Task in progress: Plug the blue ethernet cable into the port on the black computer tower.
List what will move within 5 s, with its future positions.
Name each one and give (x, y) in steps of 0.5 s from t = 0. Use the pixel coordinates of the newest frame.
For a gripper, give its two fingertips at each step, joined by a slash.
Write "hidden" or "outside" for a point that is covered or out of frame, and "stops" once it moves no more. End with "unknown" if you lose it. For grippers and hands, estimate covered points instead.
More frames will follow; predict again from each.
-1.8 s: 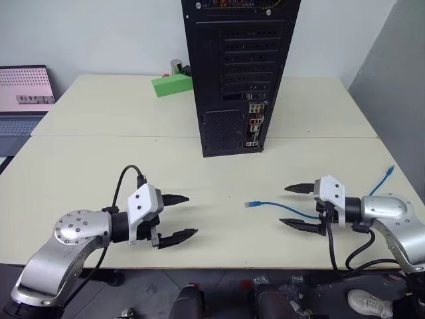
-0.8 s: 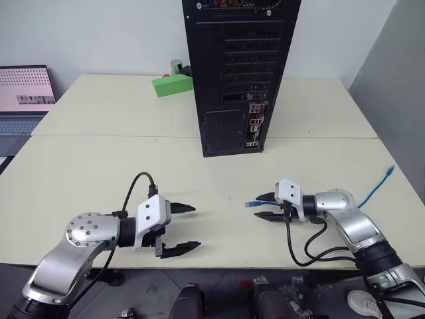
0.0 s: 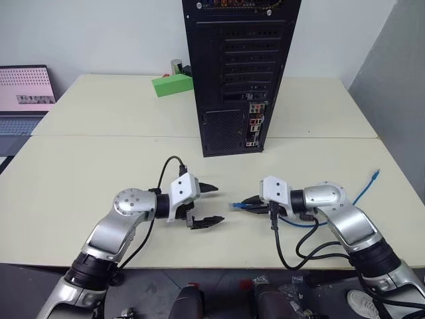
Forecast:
blue ethernet cable: (309, 220) (305, 222) (304, 222) (304, 219) (305, 220) (304, 218) (302, 217) (301, 219) (304, 207) (299, 197) (295, 193)
left gripper: (218, 189)/(224, 218) (227, 198)/(228, 213) (229, 203)/(228, 210) (230, 197)/(230, 203) (233, 197)/(232, 204) (234, 194)/(232, 201) (233, 191)/(232, 198) (229, 187)/(230, 201) (209, 160)/(225, 183) (206, 141)/(228, 159) (207, 137)/(229, 153)
right gripper: (241, 203)/(242, 208) (235, 204)/(235, 210) (234, 204)/(234, 210) (246, 192)/(245, 212) (245, 189)/(241, 208) (240, 190)/(235, 204) (238, 191)/(235, 199) (238, 191)/(237, 197) (255, 158)/(253, 163) (258, 134)/(254, 137) (257, 125)/(253, 127)

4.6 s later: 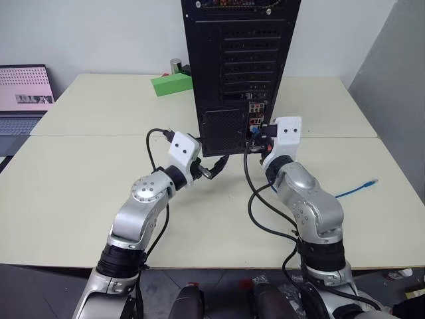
blue ethernet cable: (297, 195) (294, 193) (293, 193) (292, 193) (291, 193) (291, 193) (289, 193) (288, 193) (284, 192) stops
left gripper: (207, 138)/(229, 154) (207, 136)/(229, 153) (207, 136)/(228, 153) (206, 137)/(228, 154) (206, 137)/(229, 154) (206, 137)/(229, 154) (204, 137)/(228, 155) (203, 137)/(227, 155) (199, 138)/(223, 155) (197, 138)/(220, 156) (194, 138)/(216, 156)
right gripper: (258, 130)/(254, 132) (256, 124)/(252, 126) (256, 123)/(252, 126) (255, 124)/(251, 126) (255, 124)/(251, 126) (255, 124)/(251, 126) (254, 124)/(250, 126) (252, 124)/(248, 126) (249, 123)/(245, 126) (249, 124)/(241, 128) (256, 133)/(236, 144)

